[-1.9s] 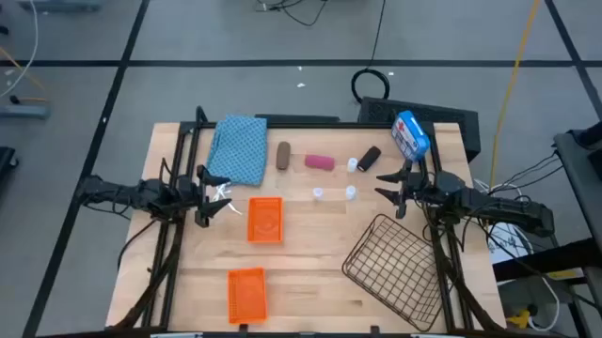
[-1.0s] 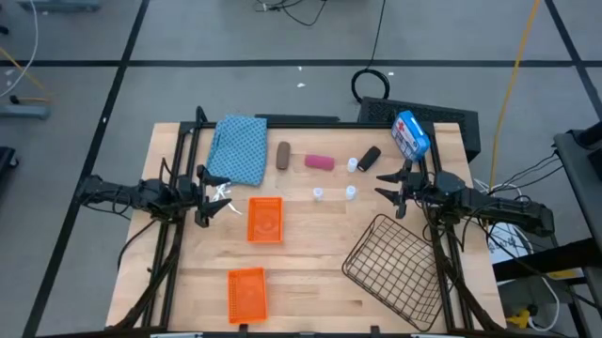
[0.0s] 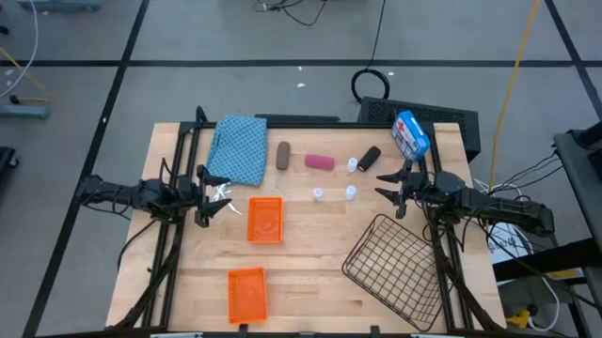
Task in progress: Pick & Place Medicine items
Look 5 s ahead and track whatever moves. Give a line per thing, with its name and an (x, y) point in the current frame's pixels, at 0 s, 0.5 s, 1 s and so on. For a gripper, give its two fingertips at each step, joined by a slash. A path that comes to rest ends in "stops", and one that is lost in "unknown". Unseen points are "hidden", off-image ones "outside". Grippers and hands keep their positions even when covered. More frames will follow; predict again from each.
black bandage roll: (369, 159) (369, 159) (369, 159) (369, 159) (369, 159) (369, 159) (369, 159) (369, 159) (369, 160) (367, 162) (362, 172)
robot's right gripper: (374, 192)/(375, 182) (374, 192)/(375, 182) (374, 192)/(375, 182) (374, 192)/(375, 182) (374, 192)/(375, 182) (375, 189)/(376, 180) (379, 174)/(381, 168) (368, 159)/(379, 148) (364, 153)/(378, 146) (363, 164)/(375, 156) (365, 177)/(377, 168)

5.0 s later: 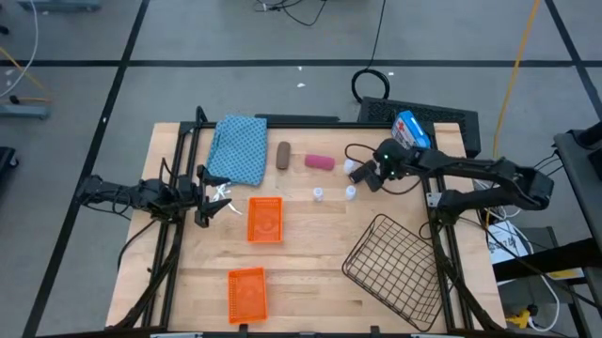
black bandage roll: (362, 172) (362, 172) (362, 171) (363, 171) (360, 170) (351, 167) (344, 177) (338, 190) (331, 190) (324, 190) (322, 191)
robot's left gripper: (231, 181)/(231, 200) (231, 181)/(231, 200) (231, 181)/(231, 200) (231, 181)/(231, 201) (231, 181)/(231, 201) (231, 181)/(231, 201) (231, 181)/(231, 200) (226, 173)/(224, 189) (221, 160)/(224, 170) (249, 172)/(255, 187) (302, 182)/(309, 203)
robot's right gripper: (365, 177)/(377, 168) (364, 175)/(368, 159) (364, 176)/(365, 161) (369, 176)/(371, 166) (371, 169)/(374, 163) (358, 171)/(360, 165) (343, 183)/(344, 176) (341, 195)/(340, 187) (333, 195)/(332, 187) (322, 195)/(321, 188) (320, 197)/(319, 189)

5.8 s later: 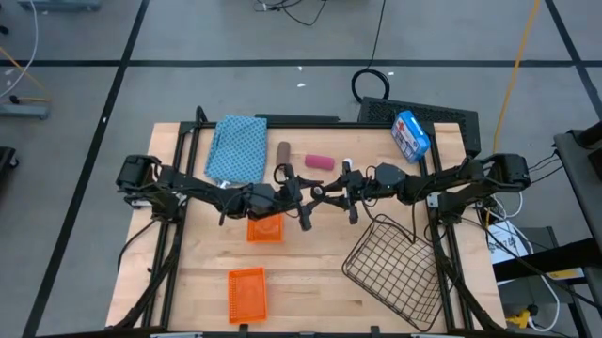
black bandage roll: (318, 192) (304, 183) (291, 177) (296, 180) (305, 185) (311, 191) (312, 198) (308, 204) (302, 208) (283, 228) (261, 268)
robot's left gripper: (325, 183)/(329, 195) (314, 174)/(316, 180) (281, 166)/(282, 171) (302, 175)/(302, 181) (303, 177)/(303, 182) (302, 170)/(304, 181) (299, 175)/(303, 193) (305, 198)/(305, 216) (307, 203)/(306, 212) (282, 222)/(283, 227) (258, 285)/(259, 289)
robot's right gripper: (320, 199)/(319, 191) (320, 200)/(319, 192) (318, 194)/(320, 178) (306, 198)/(307, 179) (306, 193)/(308, 181) (315, 194)/(315, 192) (321, 205)/(321, 202) (312, 211)/(312, 208) (312, 211)/(312, 207) (327, 212)/(326, 202) (332, 211)/(331, 203)

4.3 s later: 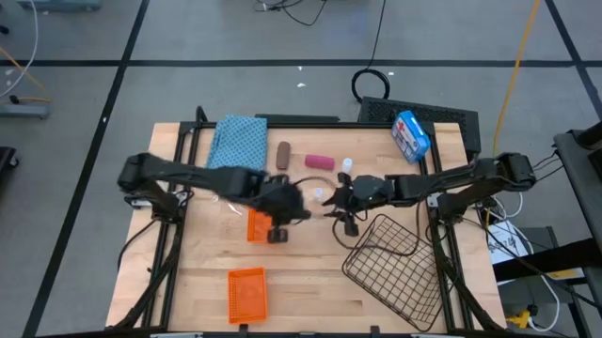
black bandage roll: (295, 212) (263, 253) (258, 290) stops
robot's left gripper: (295, 214)/(295, 219) (263, 256)/(265, 260) (257, 291)/(260, 295) (253, 304)/(256, 306) (254, 291)/(258, 292) (253, 289)/(258, 291) (250, 286)/(264, 290) (254, 274)/(269, 281) (266, 226)/(279, 242) (258, 166)/(274, 180) (301, 175)/(305, 196)
robot's right gripper: (322, 213)/(321, 204) (332, 211)/(331, 202) (332, 213)/(331, 205) (330, 223)/(328, 214) (330, 225)/(329, 216) (330, 225)/(329, 216) (330, 225)/(329, 216) (330, 225)/(329, 216) (333, 227)/(332, 218) (332, 206)/(333, 198) (332, 184)/(335, 176)

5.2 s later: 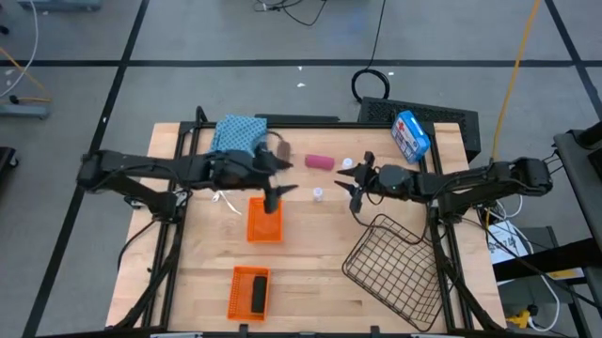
robot's left gripper: (293, 164)/(297, 184) (245, 152)/(251, 167) (239, 153)/(245, 167) stops
robot's right gripper: (334, 180)/(337, 172) (346, 187)/(349, 177) (357, 193)/(362, 179) (350, 199)/(354, 186) (347, 201)/(350, 188) (350, 202)/(353, 189) (346, 203)/(348, 191) (345, 198)/(346, 193) (344, 199)/(346, 192) (339, 199)/(343, 186) (335, 197)/(338, 187)

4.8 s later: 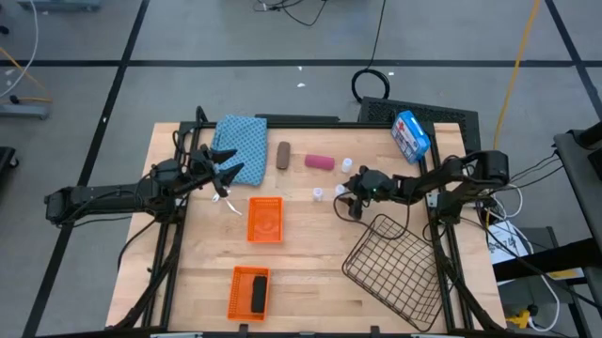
small white bottle: (342, 192) (341, 192) (340, 188) (329, 197) (326, 199) (326, 199) (326, 199) (318, 197) (285, 193) (280, 209) (276, 225)
robot's left gripper: (238, 151)/(244, 164) (238, 151)/(244, 163) (252, 151)/(257, 164) (303, 169)/(306, 186) (326, 193)/(326, 211) (327, 188)/(328, 206) (327, 190)/(329, 203) (322, 186)/(324, 194) (282, 189)/(285, 197) (274, 222)/(275, 231) (278, 229)/(279, 238)
robot's right gripper: (336, 197)/(340, 186) (334, 196)/(336, 188) (331, 192)/(333, 185) (319, 204)/(319, 196) stops

